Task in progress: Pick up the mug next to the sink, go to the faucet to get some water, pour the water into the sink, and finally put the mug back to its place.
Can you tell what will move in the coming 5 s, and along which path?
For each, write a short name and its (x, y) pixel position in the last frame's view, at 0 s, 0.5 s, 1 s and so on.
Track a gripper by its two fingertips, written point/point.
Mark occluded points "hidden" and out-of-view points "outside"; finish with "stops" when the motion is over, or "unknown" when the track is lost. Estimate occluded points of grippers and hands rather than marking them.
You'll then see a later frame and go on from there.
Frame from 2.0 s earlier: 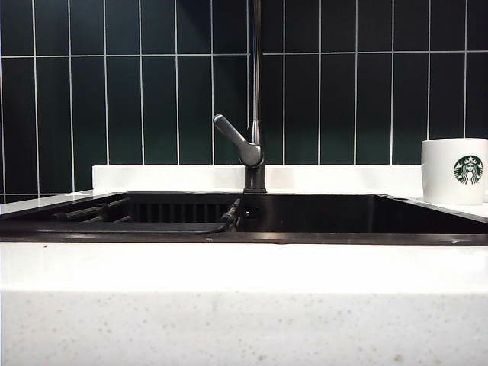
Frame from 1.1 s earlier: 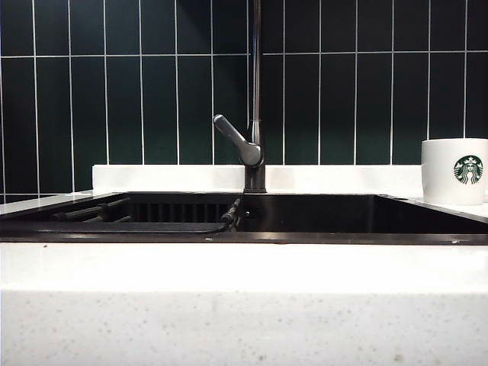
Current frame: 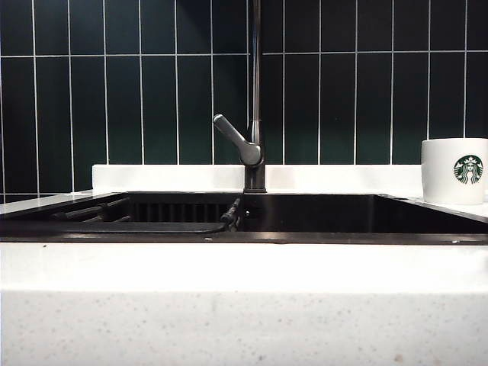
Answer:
robot's left gripper: outside outside (7, 16)/(8, 16) (55, 37)/(56, 37) (75, 86)/(87, 86) (103, 98)/(118, 98) (118, 129)/(133, 129) (119, 129)/(133, 129) (120, 139)/(134, 140) (125, 153)/(139, 153) (129, 155)/(141, 155)

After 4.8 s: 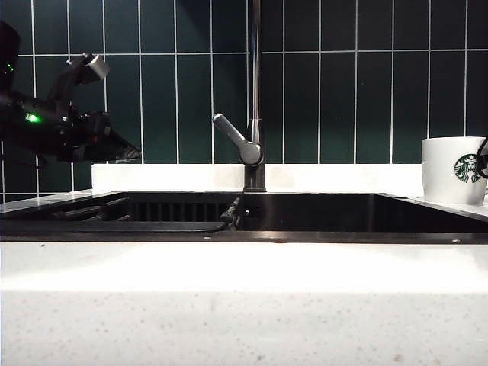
white Starbucks mug: (456, 171) (456, 171) (442, 167) (412, 118) (332, 64) (276, 50) (263, 42) (261, 33) (262, 42) (260, 38) (258, 37)
robot's left gripper: (128, 154)/(140, 155) (129, 154)/(142, 154) (136, 148)/(147, 147) (162, 132)/(171, 129) (196, 130)/(203, 128) (217, 131)/(223, 130) (224, 116)/(231, 116) (232, 102)/(236, 99) (224, 111)/(231, 111) (228, 122)/(233, 122) (232, 123)/(237, 122)
robot's right gripper: outside outside outside (465, 115)/(469, 115) (350, 75)/(353, 76) (299, 84)/(301, 84) (290, 52)/(292, 52) (289, 49)/(291, 50) (289, 60)/(291, 61) (287, 51)/(289, 51) (287, 50)/(289, 51)

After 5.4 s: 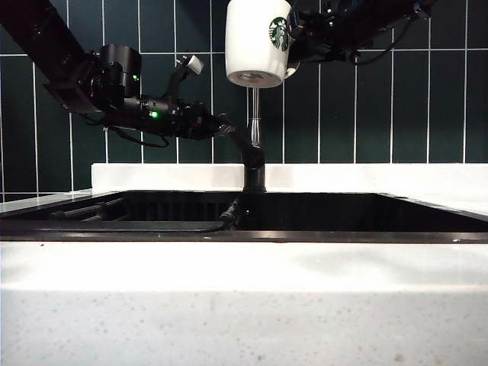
white Starbucks mug: (258, 41) (258, 44) (257, 54) (258, 60) (277, 79) (330, 108) (360, 120) (361, 118) (352, 116) (339, 117) (349, 126)
robot's left gripper: (228, 126)/(234, 127) (227, 127)/(234, 129) (227, 127)/(234, 129) (222, 128)/(231, 130) (218, 65)/(226, 61) (174, 1)/outside (141, 43)/(142, 43) outside outside outside outside
robot's right gripper: (286, 56)/(288, 57) (285, 57)/(288, 57) (283, 67)/(285, 67) (284, 67)/(286, 67) (303, 79)/(305, 79) (362, 91)/(363, 89) (365, 86)/(366, 84) (361, 83)/(360, 80) (319, 74)/(318, 71) (318, 79)/(316, 76) (359, 86)/(361, 84)

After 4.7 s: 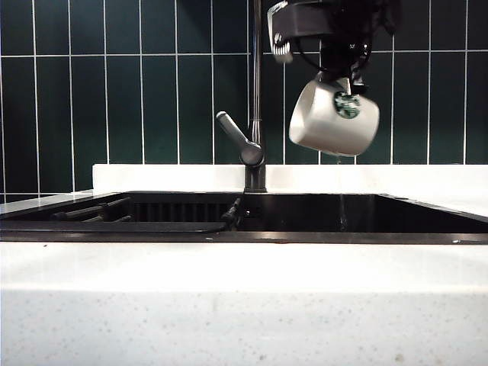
white Starbucks mug: (334, 117) (360, 132) (394, 140) (435, 137) (443, 146) (445, 157) (447, 161) (448, 168) (453, 171) stops
robot's right gripper: (326, 80)/(326, 77) (382, 106)/(384, 104) (451, 137)/(454, 136) outside outside outside outside outside outside outside outside

